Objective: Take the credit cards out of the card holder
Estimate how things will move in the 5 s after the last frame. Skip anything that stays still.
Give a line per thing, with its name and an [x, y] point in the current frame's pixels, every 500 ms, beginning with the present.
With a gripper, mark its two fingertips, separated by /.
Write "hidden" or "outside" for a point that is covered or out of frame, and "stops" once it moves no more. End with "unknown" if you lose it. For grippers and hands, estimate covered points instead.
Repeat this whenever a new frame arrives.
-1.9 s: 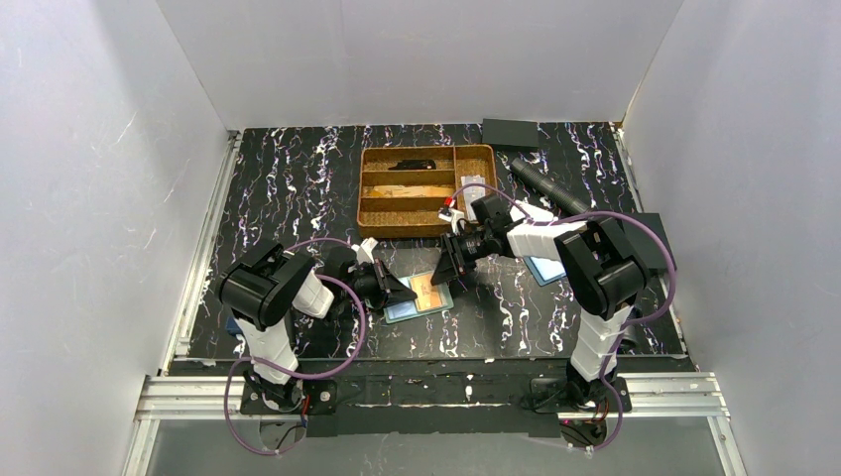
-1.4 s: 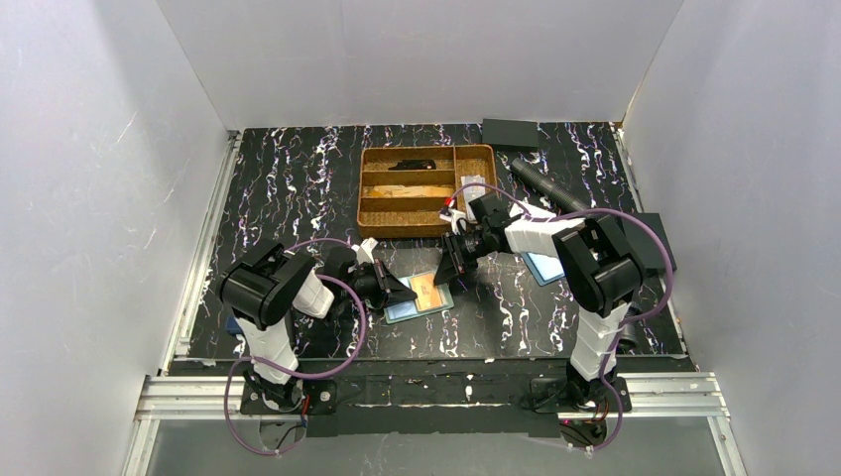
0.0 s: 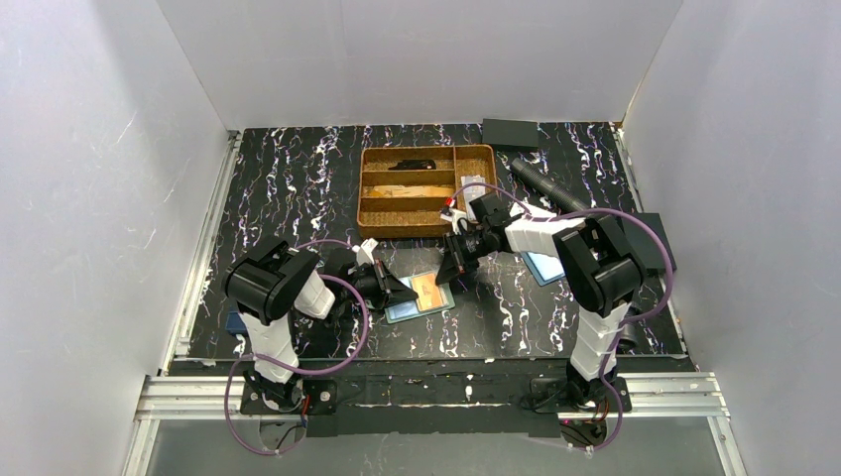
orange credit card: [428, 292] [426, 293] [424, 293] [420, 294] [415, 297] [409, 300] [415, 291] [422, 282] [428, 273] [432, 270] [448, 251]
robot's left gripper: [418, 297]/[418, 297] [416, 298]/[416, 298] [414, 300]/[414, 300] [412, 301]/[412, 301] [407, 302]/[407, 302] [400, 304]/[400, 304] [396, 296]/[396, 296] [405, 286]/[405, 286] [415, 280]/[415, 280] [422, 274]/[422, 274] [421, 270]/[424, 272]
robot's right gripper: [436, 282]/[437, 282] [436, 282]/[436, 282] [434, 283]/[435, 283] [434, 283]/[435, 283] [434, 283]/[435, 283] [436, 281]/[437, 280] [440, 275]/[447, 265] [441, 286]/[443, 270] stops

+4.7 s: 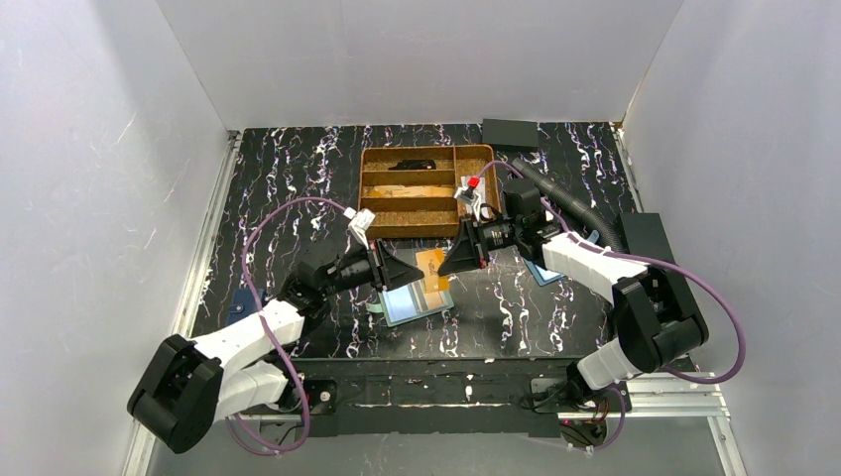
orange credit card: [432, 270] [457, 240] [461, 219] [460, 212] [459, 216] [460, 222] [446, 242] [447, 256] [445, 247] [443, 236] [438, 206]
robot's left gripper: [422, 272]/[423, 273] [406, 250]/[421, 257] [423, 245]/[435, 247] [438, 238]/[452, 241] [452, 232]/[461, 231] [459, 232]/[459, 232] [442, 255]/[442, 255] [441, 265]/[441, 265] [436, 265]/[436, 265] [407, 245]/[427, 260] [373, 259]/[397, 260]
robot's right gripper: [439, 271]/[439, 271] [460, 247]/[460, 247] [467, 217]/[467, 217] [467, 214]/[467, 214] [465, 218]/[465, 218] [465, 225]/[465, 225] [468, 226]/[466, 215] [451, 253]/[450, 235] [449, 254]/[449, 254] [452, 237]/[452, 237] [445, 196]/[445, 196]

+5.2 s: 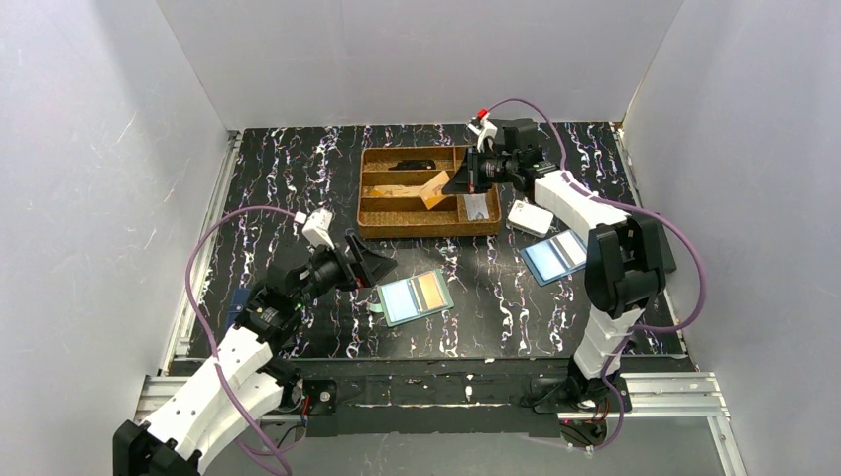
robot's left gripper: [372, 260]/[395, 261] [368, 259]/[392, 258] [366, 260]/[390, 258] [365, 260]/[390, 258] [363, 265]/[387, 263] [369, 268]/[391, 267] [380, 272]/[399, 270] [389, 278]/[407, 273] [402, 296]/[423, 288] [408, 302]/[432, 292] [409, 300]/[433, 292]
robot's right gripper: [443, 190]/[443, 190] [433, 177]/[433, 177] [429, 180]/[429, 180] [429, 184]/[430, 184] [431, 187]/[436, 188] [436, 172]/[443, 172] [439, 171]/[449, 167] [455, 216]/[461, 207] [459, 264]/[464, 258] [447, 268]/[453, 264] [443, 273]/[447, 271]

